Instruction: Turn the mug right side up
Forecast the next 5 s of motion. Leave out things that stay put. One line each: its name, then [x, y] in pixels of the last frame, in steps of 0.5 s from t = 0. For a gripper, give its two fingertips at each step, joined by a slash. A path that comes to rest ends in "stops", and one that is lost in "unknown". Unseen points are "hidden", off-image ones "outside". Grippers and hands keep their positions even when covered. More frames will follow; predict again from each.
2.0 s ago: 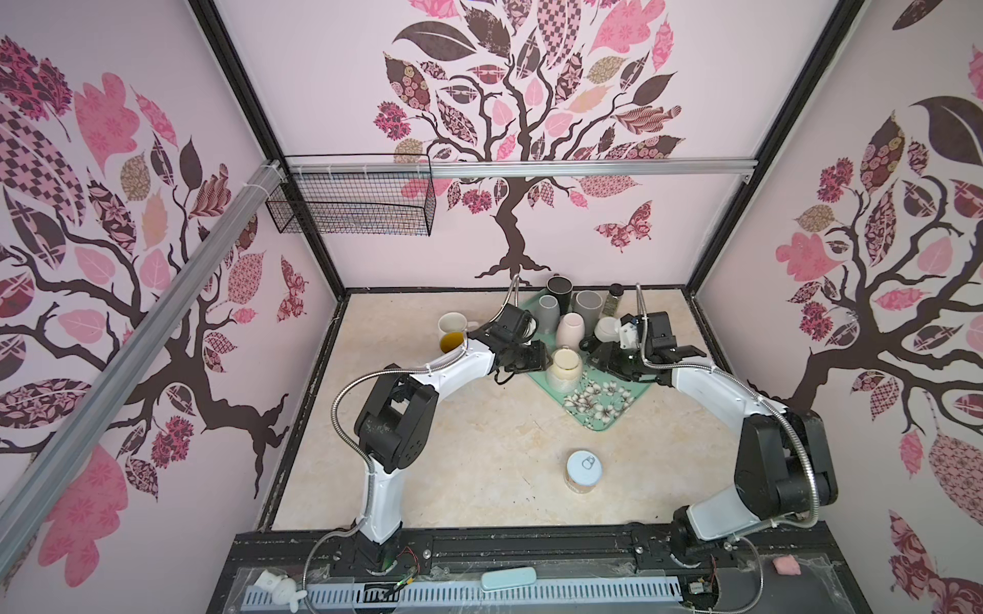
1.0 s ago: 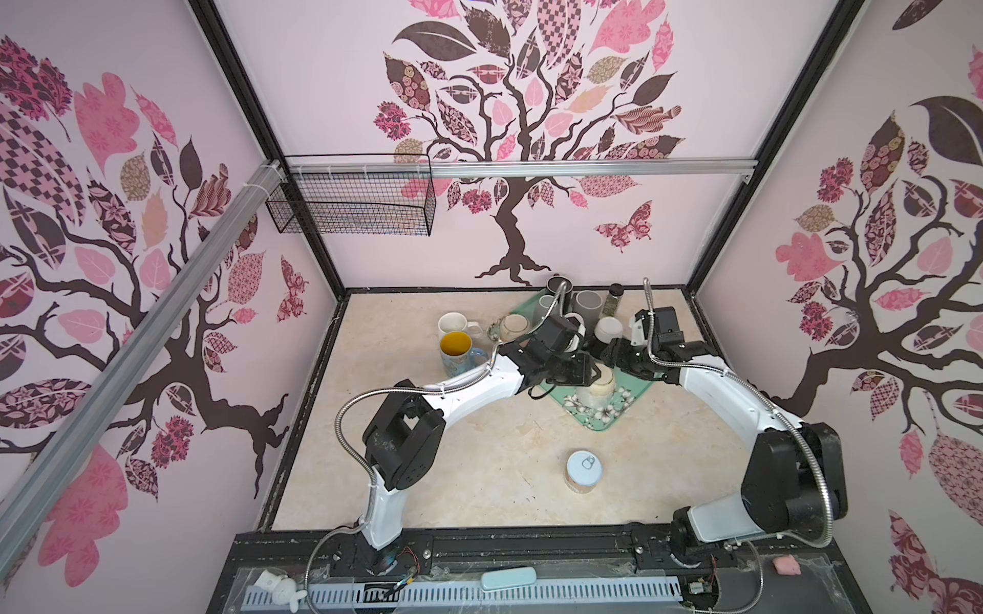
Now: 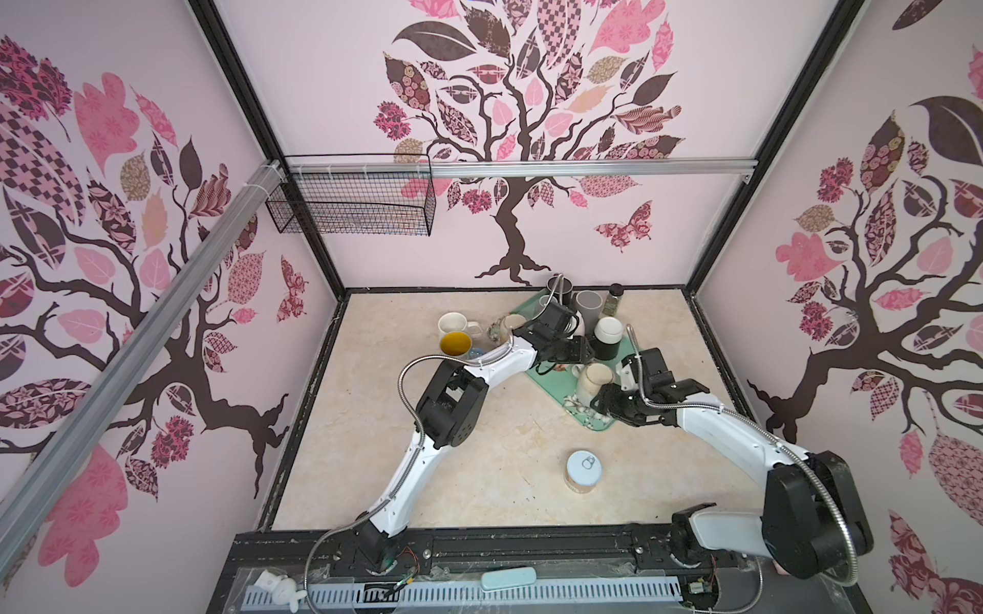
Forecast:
cream white mug: [594, 382] [593, 384] [590, 370] [590, 370] [597, 372] [598, 373] [600, 373] [601, 371] [592, 349] [571, 322] [555, 316]
left gripper: [591, 359]/[588, 350] [581, 373]/[578, 364] [574, 394]/[571, 384] [562, 384]/[559, 375] [584, 398]/[582, 388] [558, 397]/[556, 388] [546, 400]/[545, 391] [541, 393]/[540, 384] [510, 371]/[515, 359] [493, 359]/[502, 343] [516, 357]/[524, 340]
right gripper: [591, 407]/[597, 396] [596, 405]/[602, 394] [605, 381]/[608, 370] [597, 391]/[602, 380] [595, 389]/[599, 380] [592, 392]/[595, 383] [593, 393]/[596, 385] [594, 391]/[596, 384] [587, 373]/[589, 366] [565, 346]/[566, 340] [550, 340]/[551, 334]

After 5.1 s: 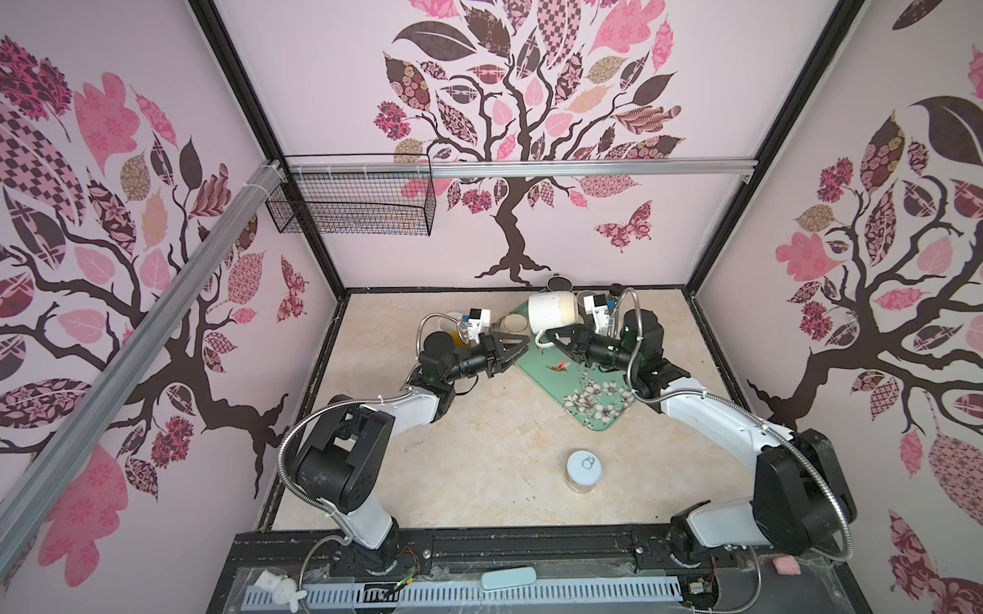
cream white mug: [551, 315] [548, 314] [544, 313] [541, 314] [534, 322] [507, 359] [479, 395] [459, 407] hidden hidden [453, 396]
left gripper: [521, 356]/[528, 339] [525, 354]/[532, 339] [528, 352]/[535, 338] [533, 348]/[537, 338] [531, 351]/[532, 344] [503, 385]/[506, 378] [476, 419]/[480, 412] [459, 431]/[464, 424] [457, 421]/[464, 416] [457, 419]/[464, 410] [436, 427]/[444, 413]
right gripper: [547, 339]/[548, 333] [544, 339]/[545, 333] [540, 339]/[542, 333] [539, 342]/[540, 332] [540, 347]/[539, 333] [543, 355]/[541, 341] [546, 362]/[542, 350] [549, 367]/[544, 355] [550, 370]/[545, 358] [550, 371]/[546, 359] [553, 379]/[548, 368]

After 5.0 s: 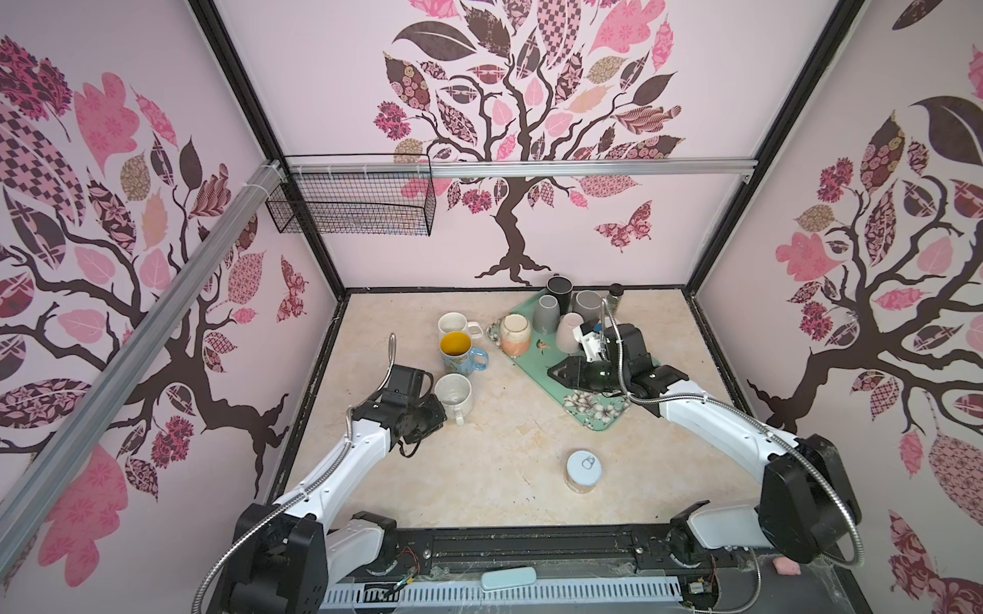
left gripper: [436, 427]/[444, 413] [455, 431]/[464, 421] [468, 414]/[476, 404] [474, 409]/[481, 399] [481, 404]/[487, 394] [490, 399]/[496, 389] [499, 394]/[505, 384] [504, 386]/[509, 376] stops
right gripper: [553, 379]/[548, 368] [551, 384]/[547, 373] [551, 384]/[547, 373] [551, 388]/[546, 377] [550, 391]/[546, 380] [552, 388]/[548, 376] [554, 385]/[550, 373] [574, 357]/[572, 345] [593, 331]/[593, 319] [586, 338]/[588, 327] [584, 347]/[587, 338]

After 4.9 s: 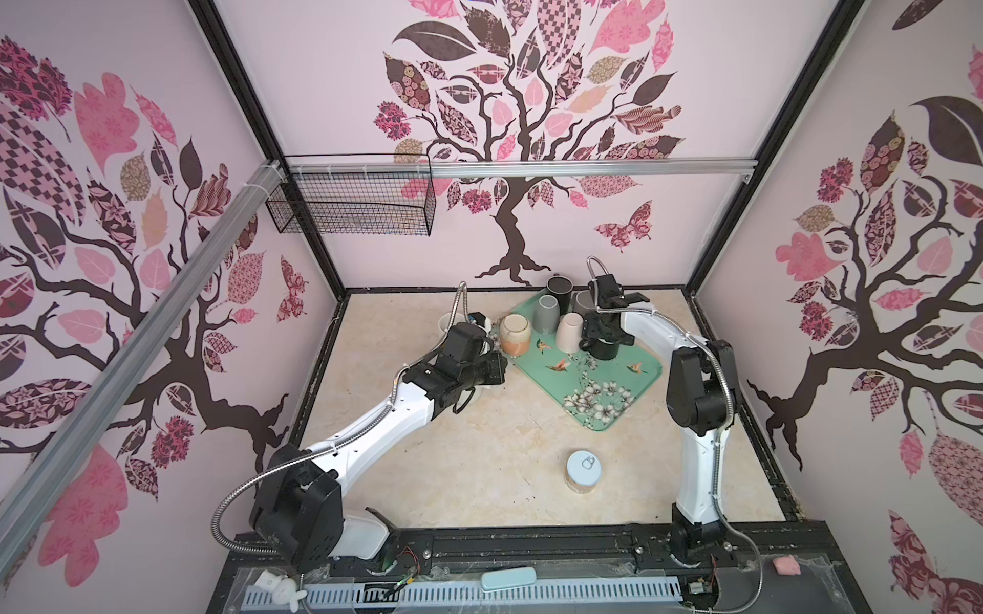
black mug with white base: [607, 338] [608, 345] [617, 352] [617, 353] [615, 354] [600, 359] [581, 359] [572, 337] [553, 313] stops
left gripper: [498, 382]/[504, 371] [504, 382]/[510, 371] [516, 385]/[522, 373] [516, 387]/[523, 374] [519, 389]/[526, 378] [526, 390]/[532, 379] [527, 384]/[533, 372] [509, 361]/[516, 343] [504, 358]/[516, 341] [518, 353]/[531, 336] [525, 355]/[538, 341]
right gripper: [582, 344]/[585, 335] [591, 358]/[594, 350] [611, 362]/[613, 355] [613, 366]/[614, 358] [613, 368]/[614, 360] [602, 376]/[603, 368] [586, 382]/[588, 375] [574, 364]/[575, 358] [556, 344]/[558, 338] stops

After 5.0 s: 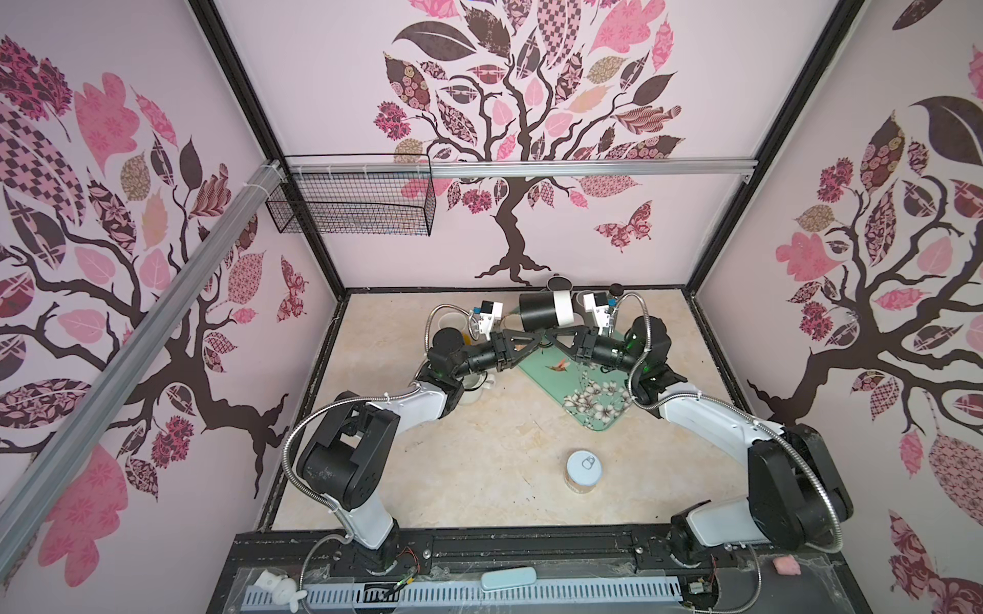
black mug with white base: [547, 313] [548, 313] [551, 319] [540, 325] [515, 334] [485, 388] [474, 400] [462, 412] stops
left gripper: [525, 355]/[538, 341] [532, 351]/[542, 339] [540, 350]/[545, 343] [534, 352]/[537, 346] [513, 362]/[516, 356] [482, 418]/[485, 410] [471, 431]/[476, 424] [460, 444]/[467, 439] [461, 443]/[469, 438] [454, 441]/[465, 431] [435, 439]/[445, 427]
right gripper: [553, 344]/[555, 338] [553, 344]/[555, 338] [555, 353]/[556, 341] [560, 357]/[557, 344] [568, 362]/[562, 348] [568, 364]/[561, 350] [568, 366]/[560, 353] [567, 368]/[559, 356] stops

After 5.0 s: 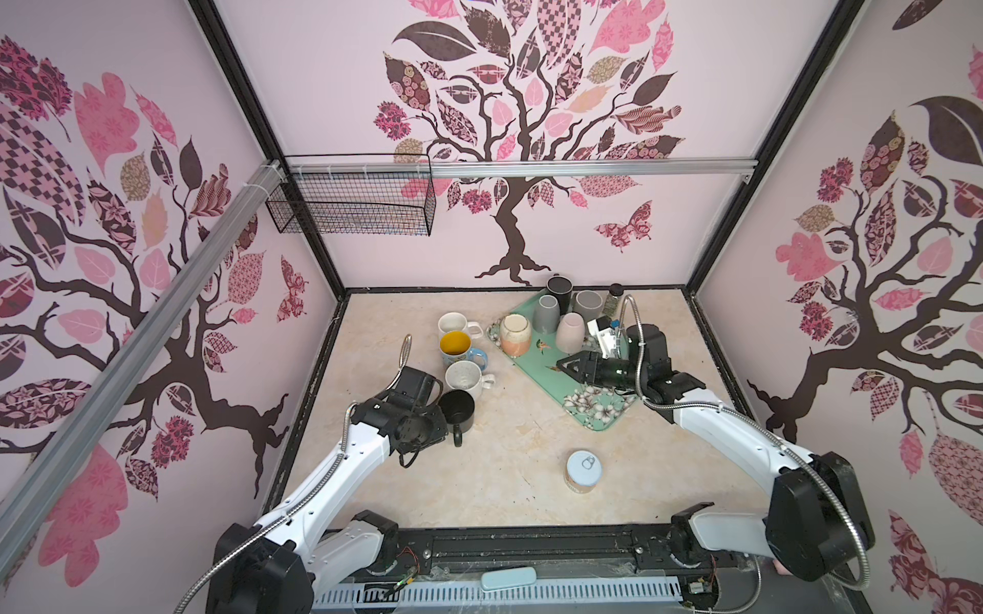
left gripper: [435, 439]/[445, 427] [461, 448]/[472, 437] [473, 439]/[482, 427] [462, 438]/[472, 425] [469, 439]/[479, 426] [487, 441]/[496, 430] [498, 428]/[505, 418] [499, 421]/[507, 410] [491, 410]/[501, 399] [466, 386]/[476, 376] [456, 382]/[466, 372]
right gripper: [564, 375]/[556, 362] [561, 379]/[555, 367] [561, 382]/[553, 370] [561, 382]/[553, 370] [562, 384]/[555, 372] [564, 387]/[558, 375] [565, 388]/[559, 376] [565, 388]/[559, 376] [573, 375]/[567, 361] [567, 332]/[565, 320] [563, 323]/[563, 311]

